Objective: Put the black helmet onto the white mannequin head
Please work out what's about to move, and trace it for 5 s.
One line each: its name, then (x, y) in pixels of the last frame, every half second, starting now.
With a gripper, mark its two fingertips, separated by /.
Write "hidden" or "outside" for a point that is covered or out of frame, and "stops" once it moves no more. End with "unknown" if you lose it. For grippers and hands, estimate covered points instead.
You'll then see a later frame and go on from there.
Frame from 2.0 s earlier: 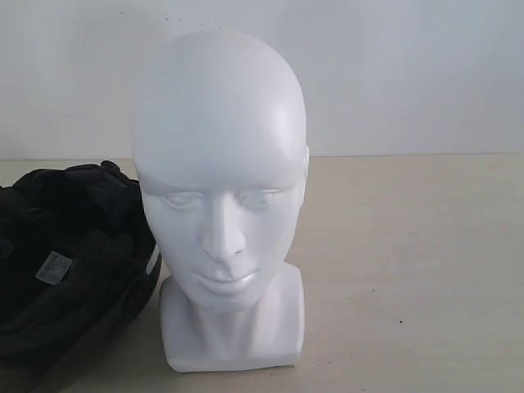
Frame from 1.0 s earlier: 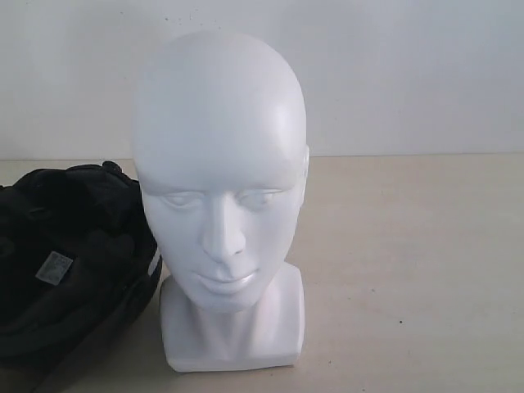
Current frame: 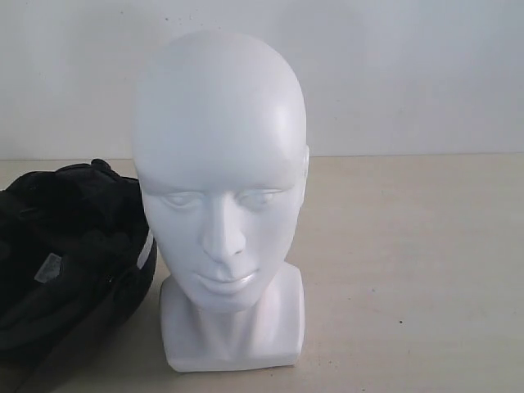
left gripper: outside outside outside outside outside outside outside outside (89, 213)/(57, 245) (104, 237)/(78, 263) (103, 242)/(79, 273)

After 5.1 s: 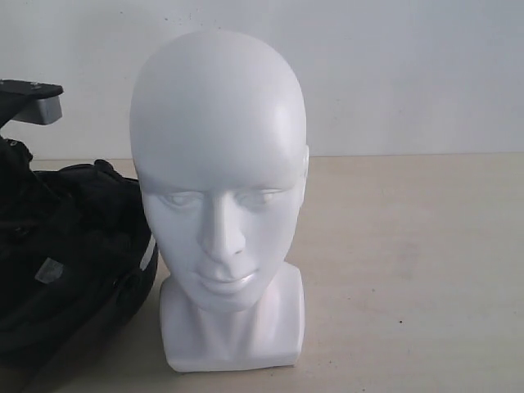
black helmet with tinted visor: (61, 266) (63, 267) (62, 267) (54, 268) (41, 266) (22, 246) (10, 181) (0, 94) (0, 55) (0, 24) (0, 0)
left gripper: (102, 242)/(78, 274) (125, 245)/(98, 285) (144, 249)/(119, 296) (151, 250)/(127, 302) (147, 245)/(122, 299) (116, 216)/(85, 262) (92, 144)/(65, 192) (50, 52)/(32, 102) (28, 29)/(11, 61) (20, 0)/(4, 29) outside

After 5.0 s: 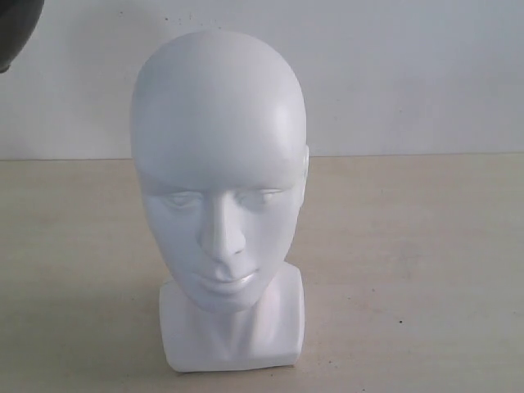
black helmet with tinted visor: (0, 0) hidden hidden hidden hidden hidden (35, 0) (64, 0) hidden hidden hidden

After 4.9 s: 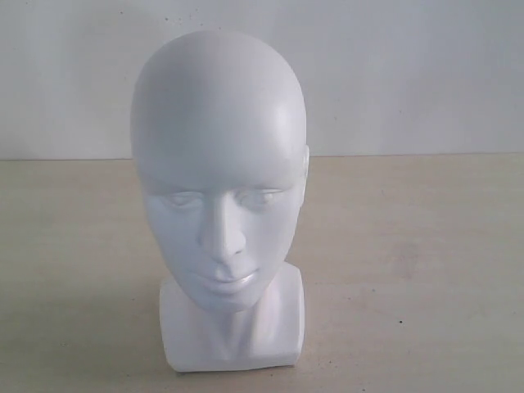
black helmet with tinted visor: hidden (53, 0) (72, 0) (140, 0) (239, 0) (233, 0) (256, 0) (296, 0) (286, 0) stops

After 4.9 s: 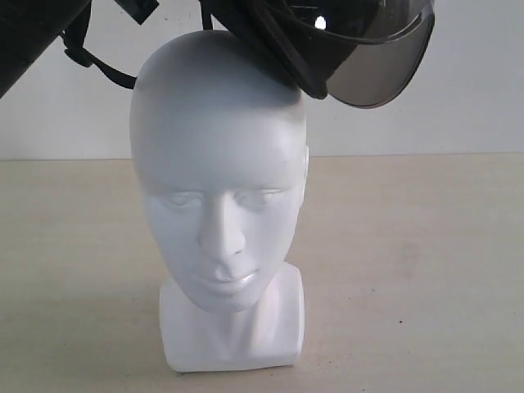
black helmet with tinted visor: (282, 0) (282, 0) (282, 0) (282, 0) (282, 0) (282, 0) (281, 0) (277, 0) (268, 0) (261, 0) (256, 0)

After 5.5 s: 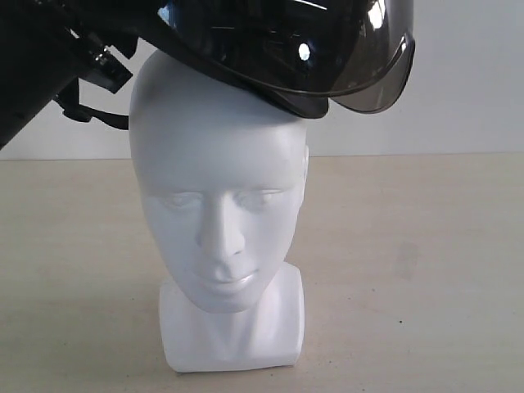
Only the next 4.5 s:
black helmet with tinted visor: (250, 0) (250, 2) (248, 4) (241, 9) (235, 14) (235, 16) (235, 17) (230, 25) (222, 38) (215, 49)
left gripper: (184, 0)/(192, 0) (184, 0)/(192, 0) (184, 0)/(192, 0) (186, 0)/(192, 0) (187, 0)/(192, 3) (188, 0)/(192, 7) (188, 0)/(192, 9) (193, 16)/(193, 29) (202, 44)/(195, 62) (210, 68)/(197, 91)

